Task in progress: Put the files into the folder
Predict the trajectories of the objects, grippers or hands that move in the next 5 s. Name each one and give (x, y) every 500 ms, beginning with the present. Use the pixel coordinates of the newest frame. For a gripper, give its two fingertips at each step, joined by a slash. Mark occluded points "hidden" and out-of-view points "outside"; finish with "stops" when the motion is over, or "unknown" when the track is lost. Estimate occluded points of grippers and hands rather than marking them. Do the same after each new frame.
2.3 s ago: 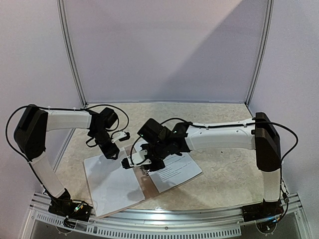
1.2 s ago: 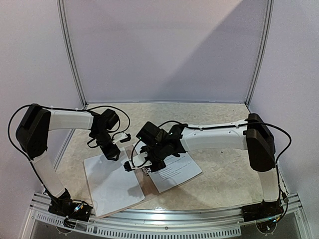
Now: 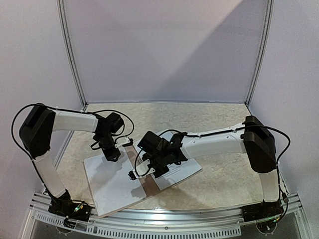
robot's right gripper: (149, 169)/(148, 168) (150, 169)/(149, 168) (151, 170)/(150, 169) (151, 170)/(150, 170) (150, 170)/(149, 169) (150, 170)/(150, 169) (148, 170)/(148, 169) (148, 170)/(147, 169) (145, 167)/(144, 164) (145, 166)/(144, 164) (145, 166)/(143, 162)

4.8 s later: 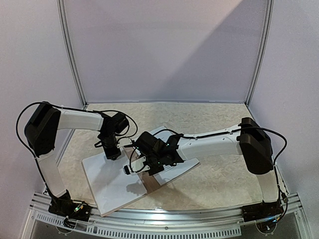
robot's right gripper: (145, 167)/(143, 163) (145, 166)/(143, 159) (143, 164)/(141, 158) (142, 163)/(141, 160) (144, 163)/(144, 163) (147, 166)/(147, 166) (149, 167)/(149, 167) stops

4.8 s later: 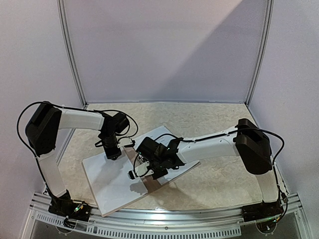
brown clip folder: (139, 165) (139, 165) (139, 165) (139, 165) (141, 165) (141, 165) (141, 165) (141, 165) (142, 164) (144, 162) (146, 160)
printed white paper sheets: (164, 152) (164, 152) (164, 152) (164, 152) (165, 152) (165, 152) (165, 152) (165, 152) (166, 151) (168, 149) (170, 147)
robot's left gripper: (113, 153)/(115, 160) (113, 153)/(115, 160) (113, 153)/(115, 160) (113, 153)/(115, 160) (114, 148)/(118, 157) (95, 135)/(102, 148) (70, 162)/(76, 178) (69, 164)/(75, 180) (69, 165)/(75, 181) (71, 162)/(78, 178) (79, 157)/(87, 170)
robot's right gripper: (149, 169)/(149, 169) (149, 169)/(149, 169) (150, 170)/(149, 168) (149, 168)/(147, 161) (142, 159)/(147, 147) (140, 157)/(153, 148) (143, 164)/(154, 156) (138, 161)/(146, 155) (142, 159)/(146, 157) (144, 156)/(148, 155) (145, 151)/(152, 148)

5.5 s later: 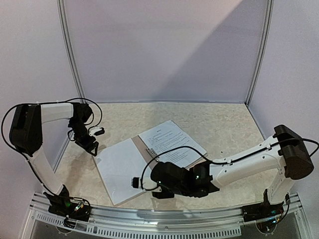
brown clip folder: (148, 158) (148, 158) (148, 156) (148, 155) (148, 154) (150, 151) (151, 148) stops
robot's left gripper: (87, 149)/(96, 155) (91, 157)/(99, 160) (92, 157)/(100, 157) (89, 150)/(98, 149) (92, 150)/(100, 148) (94, 150)/(102, 148) (96, 150)/(103, 147) (97, 152)/(104, 149) stops
robot's right gripper: (151, 185)/(152, 173) (151, 190)/(150, 178) (147, 188)/(146, 177) (146, 189)/(145, 178) (147, 191)/(140, 181) (143, 185)/(136, 176) (144, 172)/(139, 163) (140, 160)/(140, 147) (146, 127)/(159, 120) (145, 147)/(153, 143) (144, 151)/(149, 150)

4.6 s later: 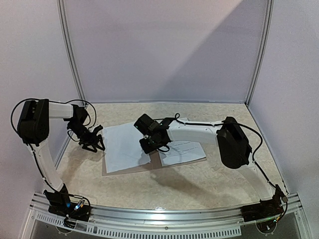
robot's left gripper: (97, 151)/(105, 149) (99, 152)/(106, 150) (99, 152)/(106, 151) (99, 152)/(106, 150) (99, 152)/(106, 151) (99, 152)/(106, 151) (98, 152)/(105, 151) (95, 149)/(104, 147) (95, 148)/(105, 145) (98, 152)/(109, 146) (100, 147)/(111, 144)
robot's right gripper: (145, 148)/(153, 144) (144, 152)/(148, 150) (143, 162)/(144, 162) (137, 160)/(142, 159) (143, 138)/(157, 134) (148, 144)/(159, 140) (149, 142)/(154, 141) (150, 140)/(155, 139) (154, 137)/(158, 137) (155, 135)/(159, 135) (156, 134)/(159, 135)

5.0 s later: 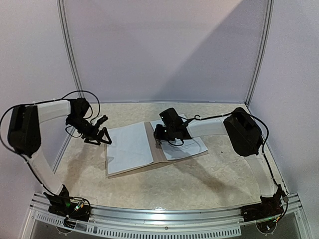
brown clip folder: (154, 142) (154, 142) (154, 142) (155, 143) (157, 143) (159, 143) (166, 139) (176, 136) (184, 134) (186, 139) (186, 140)
printed white paper sheets: (178, 136) (178, 136) (178, 136) (179, 137) (181, 141) (183, 145) (186, 143) (187, 141) (187, 140) hidden hidden
robot's left gripper: (101, 144)/(112, 143) (130, 155)/(130, 176) (135, 153)/(134, 171) (135, 162)/(134, 165) (133, 163)/(133, 163) (132, 159)/(132, 159) (147, 149)/(147, 150) (168, 142)/(163, 145) (190, 136)/(176, 145) (195, 127)/(182, 138) (157, 90)/(156, 114)
robot's right gripper: (156, 134)/(159, 135) (156, 134)/(159, 134) (156, 134)/(159, 134) (156, 134)/(159, 134) (153, 134)/(161, 136) (176, 129)/(185, 130) (210, 146)/(213, 147) (208, 146)/(211, 146) (207, 145)/(210, 146) (214, 140)/(219, 140) (238, 113)/(249, 114)

